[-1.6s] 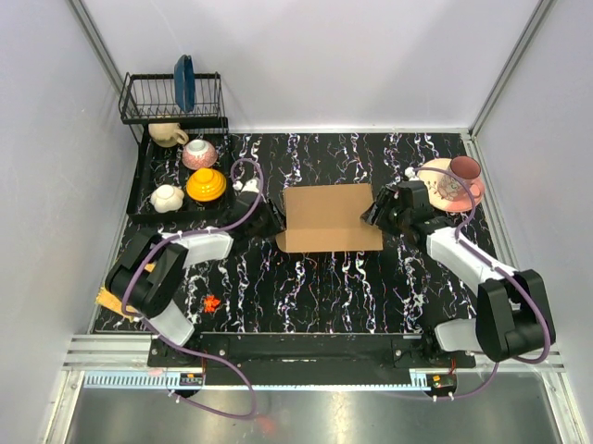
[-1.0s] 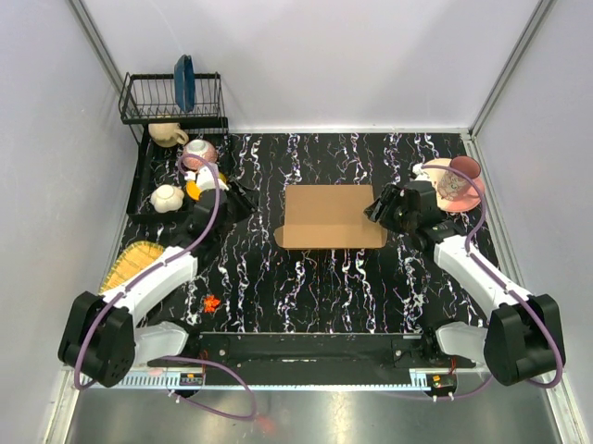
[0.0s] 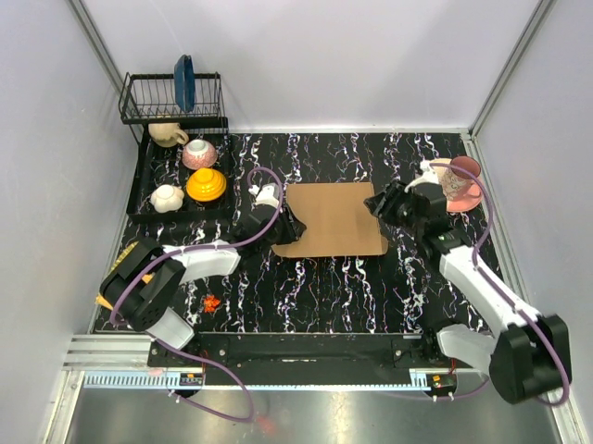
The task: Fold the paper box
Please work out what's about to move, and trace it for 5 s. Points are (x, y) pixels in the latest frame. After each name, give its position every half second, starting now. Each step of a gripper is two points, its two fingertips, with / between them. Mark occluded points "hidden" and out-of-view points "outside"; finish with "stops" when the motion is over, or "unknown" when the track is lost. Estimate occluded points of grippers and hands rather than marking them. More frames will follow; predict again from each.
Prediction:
brown cardboard box: (331, 220) (330, 221) (330, 222) (329, 221) (324, 227) (316, 231) (312, 234) (315, 234) stops
robot's left gripper: (296, 228)/(303, 226) (294, 229)/(301, 228) (262, 209)/(278, 203) (270, 225)/(290, 216) (280, 228)/(287, 224) (267, 225)/(273, 221) (259, 230)/(272, 223) (268, 238)/(279, 233) (259, 234)/(274, 227) (244, 218)/(246, 217) (257, 231)/(257, 231)
robot's right gripper: (366, 202)/(377, 206) (357, 219)/(367, 223) (365, 205)/(382, 212) (365, 211)/(384, 218) (359, 218)/(370, 224) (347, 226)/(358, 232) (348, 232)/(363, 239) (348, 229)/(362, 235) (356, 224)/(375, 230) (384, 220)/(384, 220) (372, 235)/(372, 235)

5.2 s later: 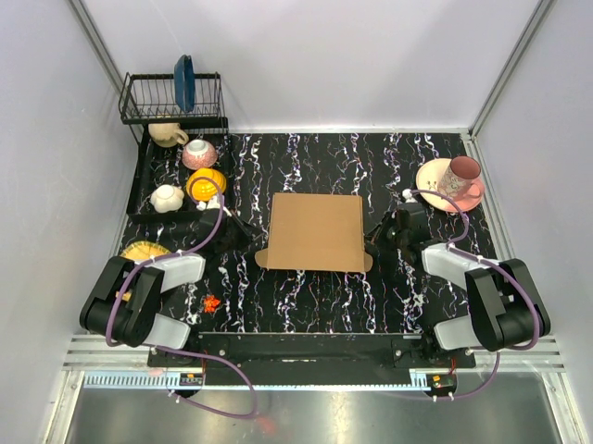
brown cardboard box: (316, 232) (314, 232) (318, 230) (322, 228) (322, 232) (323, 230) (324, 231) (327, 237) (326, 234) (324, 224) (321, 213)
robot's left gripper: (261, 230)/(261, 230) (262, 231)/(262, 231) (270, 235)/(270, 235) (269, 222)/(269, 222) (267, 226)/(267, 226) (270, 228)/(270, 228) (269, 223)/(269, 223) (270, 235)/(270, 235) (270, 231)/(270, 231) (270, 224)/(270, 223) (266, 213)/(268, 210)
robot's right gripper: (366, 236)/(366, 236) (365, 238)/(365, 238) (368, 236)/(368, 236) (373, 233)/(373, 233) (375, 224)/(375, 224) (373, 227)/(373, 227) (376, 226)/(376, 226) (378, 226)/(378, 226) (374, 223)/(374, 223) (371, 211)/(374, 215) (368, 204)/(374, 209)

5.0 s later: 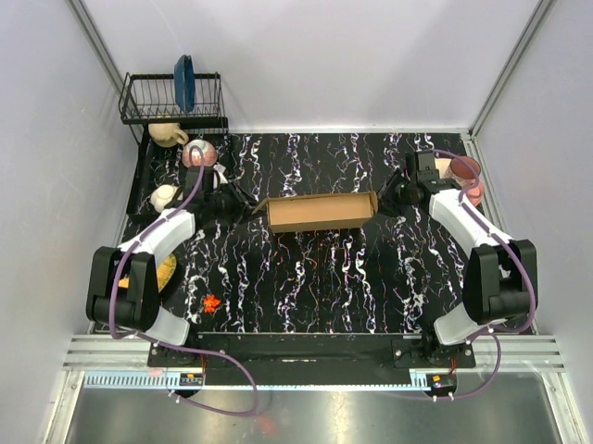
brown cardboard box: (321, 212) (318, 240) (316, 258) (316, 258) (316, 258) (315, 258) (317, 254) (321, 251) (321, 245) (319, 237) (322, 227)
robot's left gripper: (265, 212)/(267, 209) (258, 195)/(261, 191) (256, 204)/(260, 200) (257, 254)/(257, 254) (265, 250)/(265, 250) (264, 258)/(264, 258) (267, 253)/(267, 253) (266, 243)/(266, 243) (268, 241)/(268, 241) (265, 231)/(265, 231) (268, 221)/(268, 221)
robot's right gripper: (368, 203)/(374, 209) (371, 196)/(377, 202) (375, 208)/(378, 212) (370, 256)/(370, 256) (367, 259)/(367, 259) (366, 262)/(366, 262) (368, 263)/(368, 263) (374, 252)/(374, 252) (374, 248)/(374, 248) (370, 239)/(370, 239) (373, 230)/(374, 231)

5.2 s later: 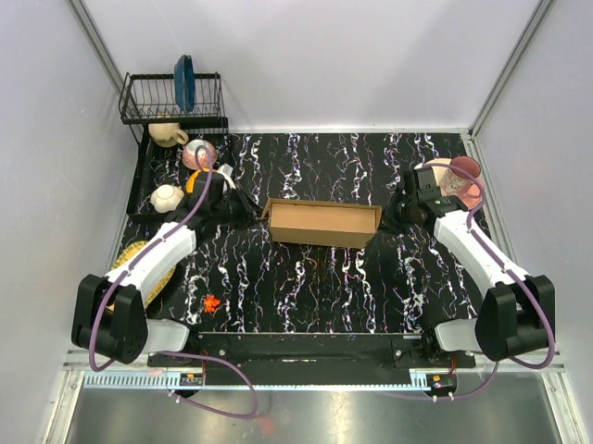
brown cardboard box: (323, 222) (323, 219) (323, 216) (323, 216) (323, 216) (323, 216) (323, 216) (323, 216) (323, 214) (323, 210) (323, 207)
robot's left gripper: (269, 217)/(270, 217) (267, 219)/(271, 216) (264, 211)/(269, 206) (259, 208)/(264, 203) (244, 204)/(252, 199) (216, 189)/(227, 183) (211, 192)/(222, 186) (218, 187)/(228, 181) (226, 189)/(236, 183) (235, 188)/(247, 184) (248, 183)/(262, 186)
robot's right gripper: (373, 224)/(376, 226) (374, 218)/(378, 221) (376, 211)/(381, 215) (379, 208)/(385, 212) (389, 200)/(396, 204) (401, 186)/(411, 189) (379, 198)/(393, 199) (376, 201)/(385, 202) (375, 201)/(378, 202) stops

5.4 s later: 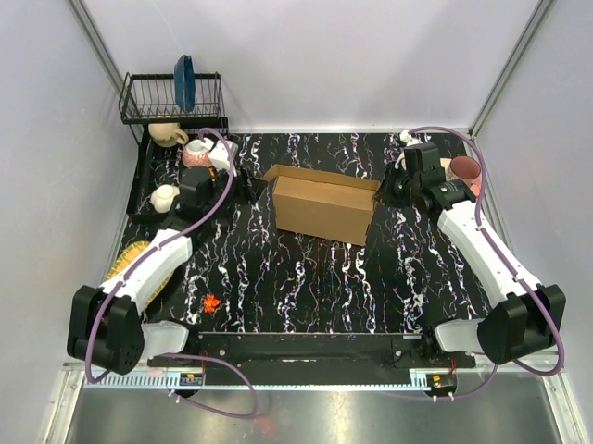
robot's left gripper: (252, 177)/(266, 181) (257, 164)/(270, 168) (265, 172)/(268, 173) (271, 174)/(271, 174) (272, 181)/(272, 181) stops

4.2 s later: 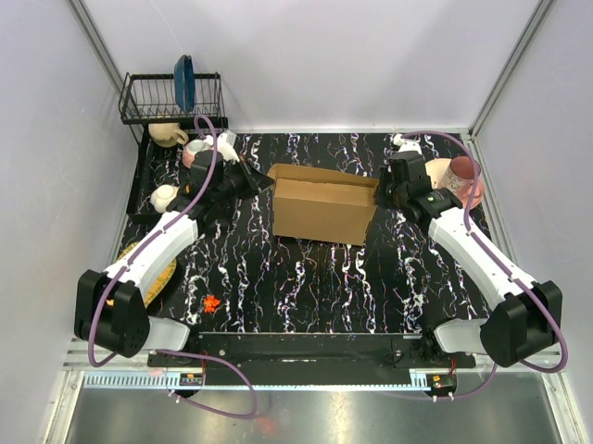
brown cardboard box: (324, 204) (324, 203) (324, 207) (324, 209) (323, 212) (323, 214) stops
robot's left gripper: (274, 181)/(274, 181) (276, 181)/(276, 181) (276, 189)/(276, 189) (275, 191)/(275, 191) (273, 198)/(273, 198) (272, 202)/(272, 202) stops
robot's right gripper: (376, 196)/(376, 196) (377, 195)/(377, 195) (376, 194)/(376, 194) (376, 195)/(376, 195) (376, 199)/(376, 199) (376, 202)/(376, 202) (373, 210)/(383, 211) (373, 208)/(384, 209) (371, 197)/(381, 198) (374, 194)/(374, 194) (375, 201)/(375, 201)

